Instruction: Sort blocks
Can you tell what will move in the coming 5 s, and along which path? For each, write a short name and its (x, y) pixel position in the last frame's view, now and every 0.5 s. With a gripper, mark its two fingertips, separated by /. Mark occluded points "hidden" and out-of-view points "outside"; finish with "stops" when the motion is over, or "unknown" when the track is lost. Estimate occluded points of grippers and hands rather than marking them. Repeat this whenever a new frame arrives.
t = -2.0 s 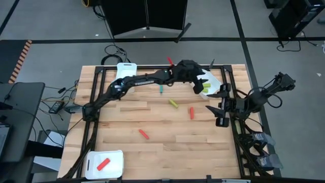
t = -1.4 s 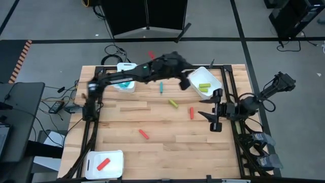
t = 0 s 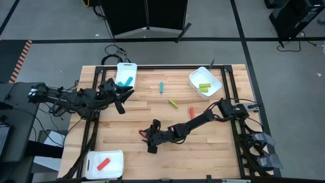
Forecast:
red cylindrical block: (144, 134) (142, 135) (132, 139) (118, 157) stops
robot's left gripper: (133, 87)/(134, 90) (133, 89)/(134, 92) (133, 90)/(134, 93) (132, 92)/(132, 96) (132, 92)/(132, 96) (132, 92)/(132, 96) (132, 92)/(132, 96) (133, 93)/(133, 96) (140, 90)/(141, 93) (156, 84)/(158, 86) (166, 81)/(168, 82)
robot's right gripper: (142, 140)/(144, 131) (145, 137)/(146, 132) (133, 141)/(133, 139) (119, 158)/(119, 155) (117, 160)/(116, 157) (117, 161)/(116, 157) (115, 151)/(114, 145) (117, 140)/(116, 135) (149, 115)/(150, 111) (182, 101)/(184, 98) (195, 99)/(197, 96)

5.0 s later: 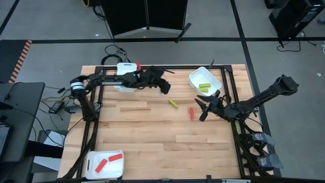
green cylindrical block: (173, 104) (173, 104) (173, 104) hidden (173, 104) (173, 104) (174, 103) hidden (200, 75) (200, 77) (200, 79)
robot's left gripper: (166, 81)/(168, 82) (168, 81)/(170, 82) (177, 92)/(178, 95) (179, 94)/(180, 97) (176, 100)/(175, 105) (175, 101)/(173, 107) (174, 102)/(174, 104) (198, 79)/(198, 81) (202, 74)/(203, 76) (199, 73)/(203, 77) (180, 62)/(182, 65)
robot's right gripper: (195, 99)/(197, 96) (195, 106)/(197, 103) (196, 105)/(198, 101) (200, 102)/(201, 98) (200, 105)/(201, 101) (200, 105)/(201, 102) (200, 105)/(201, 102) (203, 105)/(204, 101) (203, 105)/(204, 101) (202, 106)/(203, 102) (193, 107)/(194, 104)

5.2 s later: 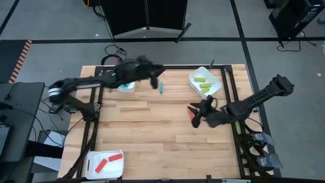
red cylindrical block: (191, 113) hidden hidden hidden hidden (142, 130) (122, 148) (116, 156) (113, 159) (109, 162) (105, 165)
robot's left gripper: (165, 65)/(167, 68) (145, 74)/(147, 77) (145, 75)/(146, 78) (145, 75)/(146, 79) (139, 75)/(140, 79) (129, 72)/(129, 76) (129, 72)/(129, 75) (129, 73)/(130, 76) (129, 72)/(130, 75) (134, 74)/(135, 76) (145, 76)/(147, 78)
robot's right gripper: (188, 107)/(190, 104) (190, 113)/(195, 110) (189, 115)/(197, 111) (188, 116)/(193, 114) (176, 117)/(178, 116) (142, 131)/(143, 129) (120, 151)/(120, 148) (117, 163)/(116, 161) (115, 160)/(114, 157) (111, 148)/(111, 147) (146, 117)/(146, 117)

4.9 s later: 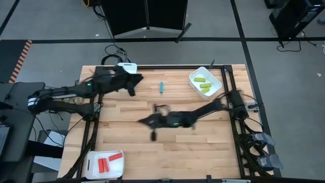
teal cylindrical block: (161, 87) (161, 87) (161, 87) (161, 87) (161, 87) (160, 87) hidden hidden (133, 83) stops
robot's left gripper: (141, 75)/(143, 77) (154, 80)/(158, 82) (158, 80)/(166, 84) (156, 82)/(165, 85) (157, 85)/(164, 88) (160, 87)/(162, 87) (150, 74)/(152, 75) (128, 71)/(130, 72) (126, 71)/(133, 73) (132, 78)/(136, 81) (137, 98)/(137, 98)
robot's right gripper: (135, 124)/(135, 124) (179, 102)/(179, 102) (186, 103)/(186, 102) (187, 103)/(187, 103) (187, 103)/(187, 102) (187, 102)/(188, 102) (187, 102)/(188, 102) (188, 103)/(188, 103) (188, 104)/(188, 103) (190, 111)/(190, 111) (182, 109)/(182, 109)

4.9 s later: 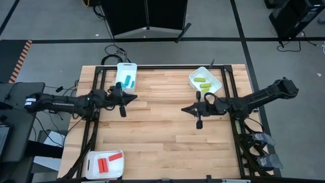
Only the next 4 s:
robot's left gripper: (138, 96)/(138, 96) (133, 100)/(133, 100) (129, 101)/(129, 101) (130, 104)/(130, 104) (127, 109)/(127, 109) (128, 106)/(128, 106) stops
robot's right gripper: (181, 111)/(181, 111) (197, 107)/(197, 107) (201, 112)/(201, 112) stops

